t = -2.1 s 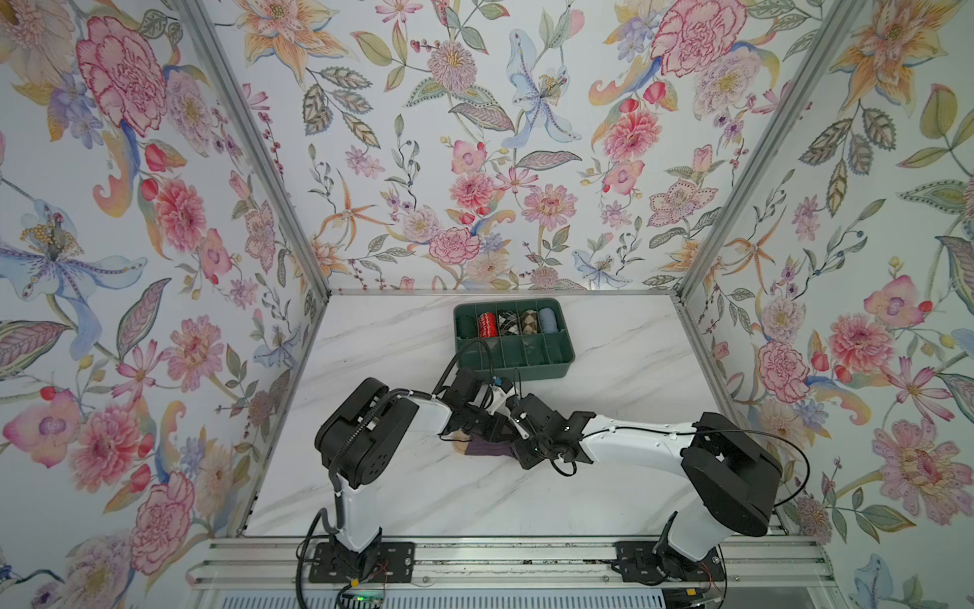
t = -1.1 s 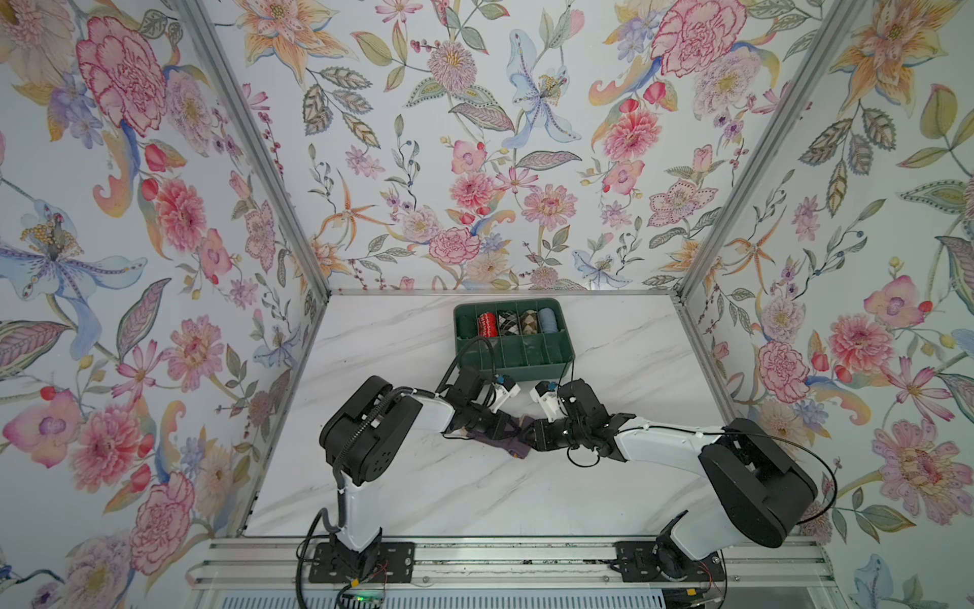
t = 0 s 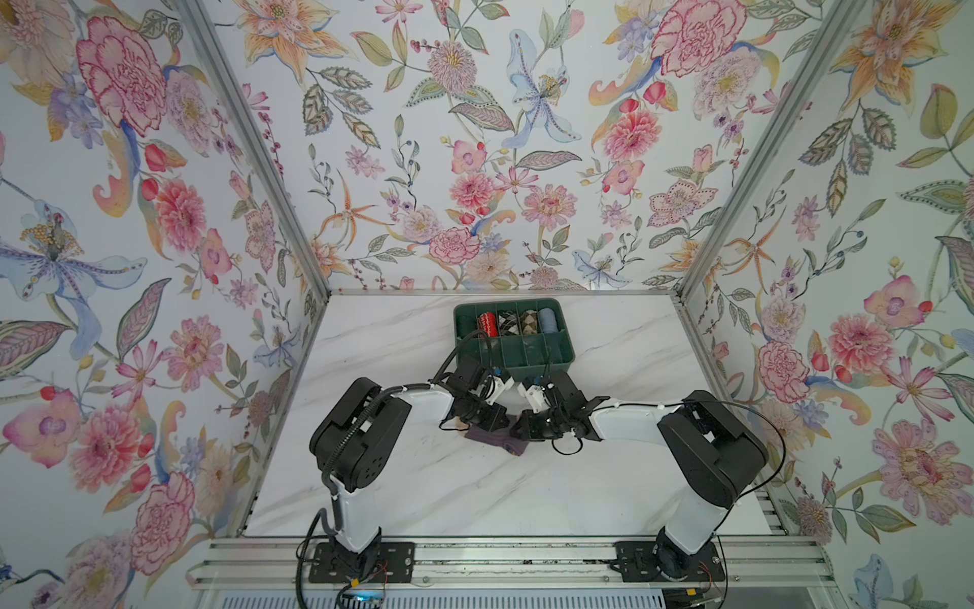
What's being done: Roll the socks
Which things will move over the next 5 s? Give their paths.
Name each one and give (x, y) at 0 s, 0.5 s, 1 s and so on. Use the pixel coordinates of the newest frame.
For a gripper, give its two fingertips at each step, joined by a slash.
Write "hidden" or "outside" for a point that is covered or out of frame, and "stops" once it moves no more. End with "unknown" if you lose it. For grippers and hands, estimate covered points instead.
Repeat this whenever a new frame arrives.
purple sock with tan toe: (496, 434) (501, 434) (505, 435) (511, 437) (514, 437) (516, 436) (520, 432) stops
robot's left gripper: (507, 423)/(507, 423) (502, 430)/(502, 431) (516, 425)/(516, 426) (525, 438)/(525, 438) (522, 444)/(523, 444) (523, 443)/(524, 443) (524, 441)/(524, 441) stops
robot's right gripper: (512, 434)/(513, 434) (511, 432)/(511, 432) (512, 431)/(512, 431) (512, 431)/(512, 431) (512, 431)/(512, 431) (510, 428)/(514, 429) (518, 416)/(525, 417) (538, 424)/(547, 426) (541, 439)/(550, 443) (539, 432)/(549, 438) (534, 431)/(543, 438)

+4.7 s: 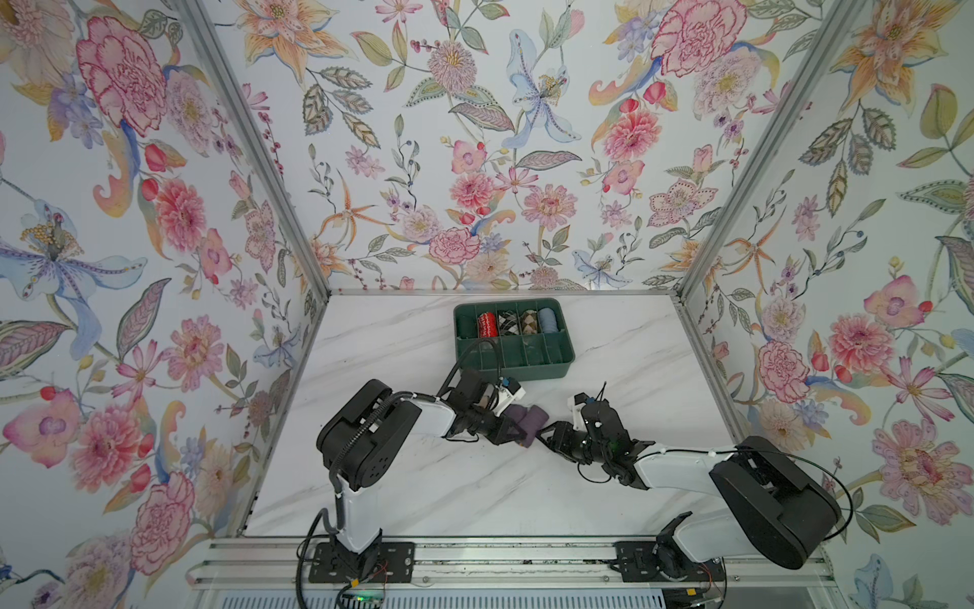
robot's left gripper: (524, 435)/(524, 435) (524, 435)/(524, 435) (523, 435)/(524, 435) (523, 435)/(524, 435) (522, 435)/(522, 435) (525, 415)/(525, 415) (535, 417)/(536, 418) (540, 426)/(540, 426) stops
robot's right gripper: (537, 434)/(547, 440) (530, 428)/(540, 434) (524, 423)/(532, 429) (528, 427)/(529, 428) (530, 424)/(532, 425) (536, 431)/(538, 431) (540, 434)/(541, 434) (541, 434)/(543, 434) (542, 433)/(548, 432) (557, 421)/(565, 420) (553, 430)/(561, 429)

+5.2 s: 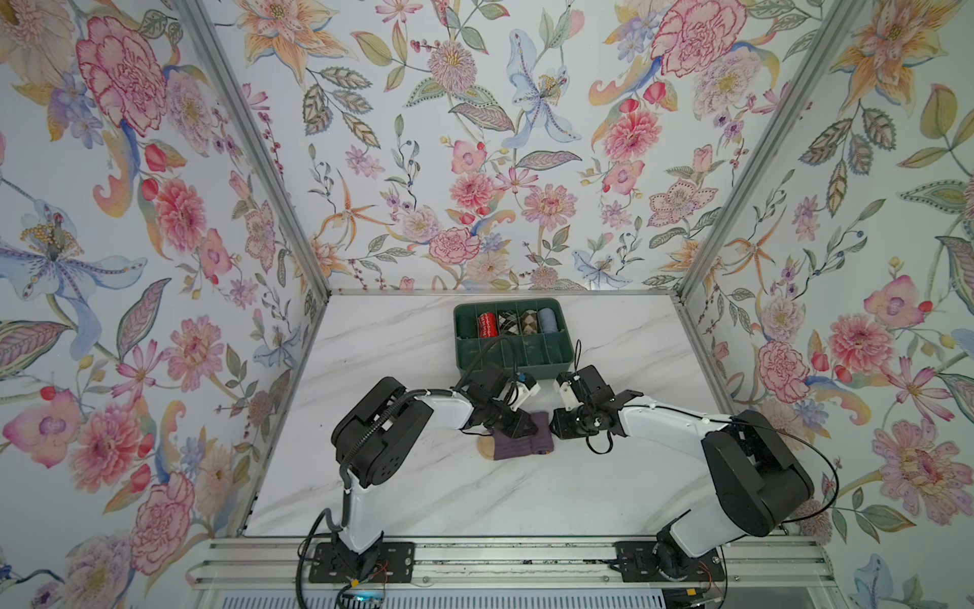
robot's left gripper: (536, 431)/(536, 431) (533, 433)/(533, 433) (528, 435)/(529, 435) (528, 435)/(528, 435) (529, 435)/(529, 435) (529, 434)/(529, 434) (512, 429)/(513, 430) (518, 426)/(518, 427) (529, 432)/(529, 432) stops
robot's right gripper: (550, 428)/(558, 427) (543, 428)/(551, 428) (533, 430)/(543, 430) (528, 430)/(538, 430) stops

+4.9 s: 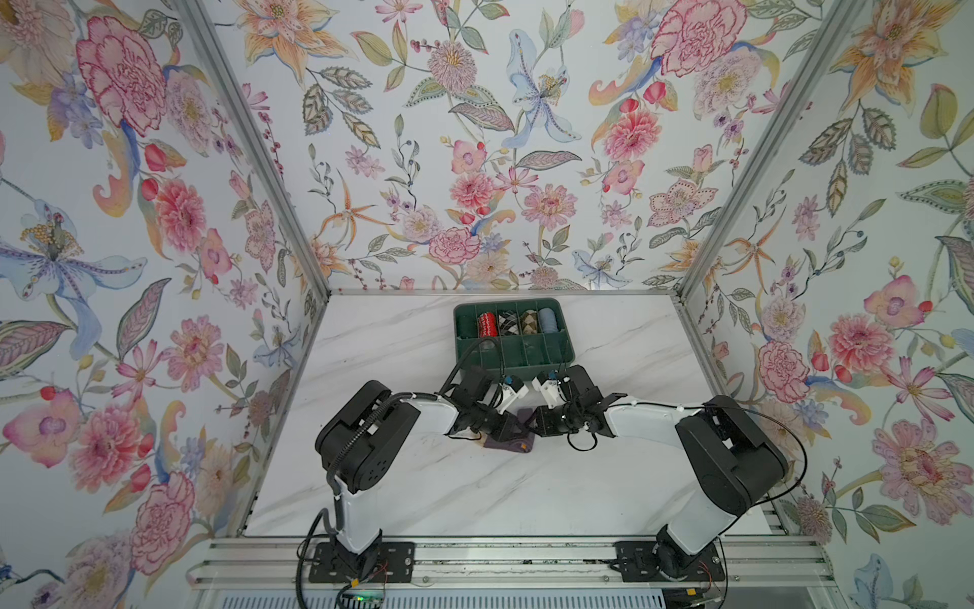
robot's right gripper: (526, 427)/(530, 426) (542, 425)/(552, 425) (532, 432)/(542, 430) (531, 431)/(540, 430) (529, 432)/(538, 431) (541, 428)/(550, 429) (531, 428)/(535, 432) (527, 426)/(531, 430) (527, 423)/(532, 427) (529, 421)/(532, 423) (534, 420)/(535, 420)

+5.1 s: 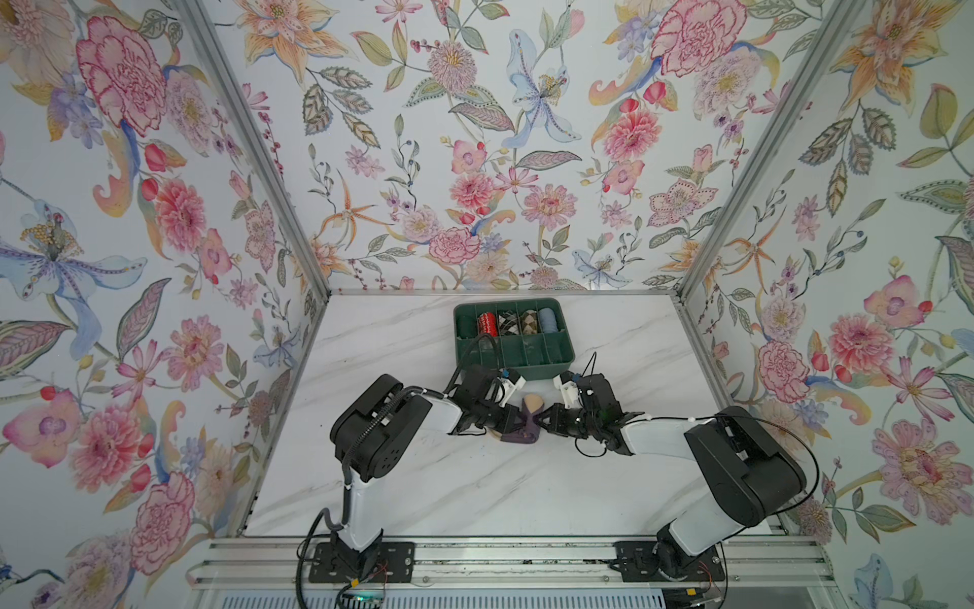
purple sock with tan toe: (519, 422) (515, 427) (513, 431) (509, 435) (510, 435) (512, 435) stops
robot's left gripper: (530, 425)/(530, 425) (520, 431)/(521, 432) (512, 430)/(513, 430) (520, 420)/(520, 420) (522, 433)/(522, 433) (522, 433)/(523, 434) (524, 434)/(525, 434) (524, 435)/(524, 435) (519, 437)/(520, 438) (516, 439)/(517, 439) (513, 446)/(514, 446)
robot's right gripper: (534, 420)/(535, 420) (528, 425)/(529, 425) (526, 427)/(527, 427) (523, 428)/(525, 428) (524, 431)/(525, 431) (525, 431)/(532, 430) (540, 424)/(550, 424) (535, 433)/(545, 432) (529, 432)/(539, 430) (523, 430)/(532, 429) (510, 427)/(519, 426)

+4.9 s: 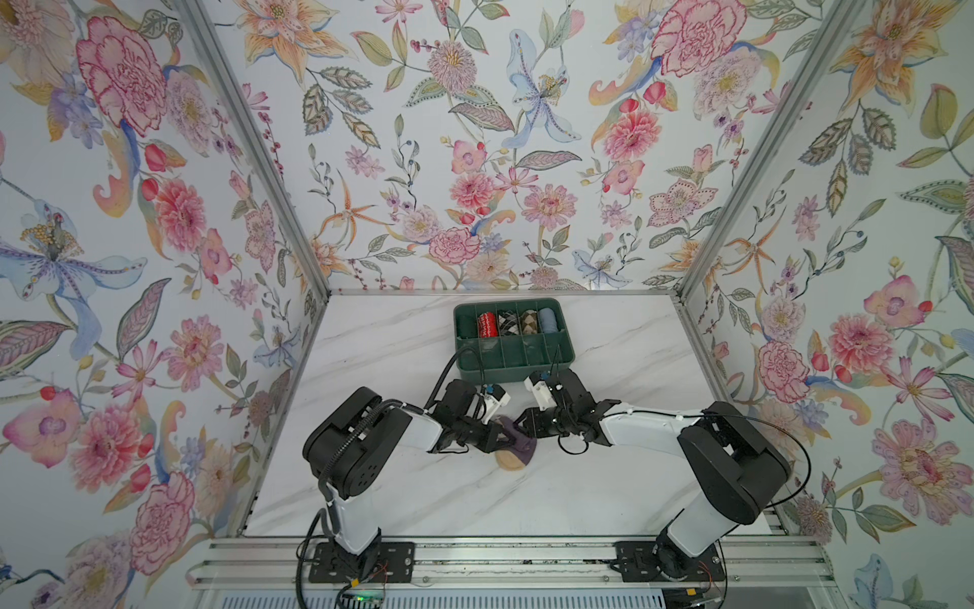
purple sock with tan toe: (513, 443) (516, 441) (520, 439) (521, 432) (521, 425) (524, 427) (526, 428) (524, 428) stops
robot's left gripper: (514, 442)/(515, 443) (515, 444)/(515, 444) (518, 439)/(518, 439) (517, 433)/(517, 433) (519, 410)/(519, 410) (521, 412)/(521, 412) (521, 414)/(521, 415) (520, 419)/(521, 420) stops
robot's right gripper: (514, 426)/(522, 425) (515, 426)/(521, 425) (520, 424)/(524, 424) (522, 421)/(527, 422) (525, 448)/(530, 448) (529, 445)/(534, 446) (549, 444)/(555, 445) (546, 436)/(552, 436) (538, 429)/(544, 429) (533, 425)/(540, 425) (530, 424)/(538, 423)

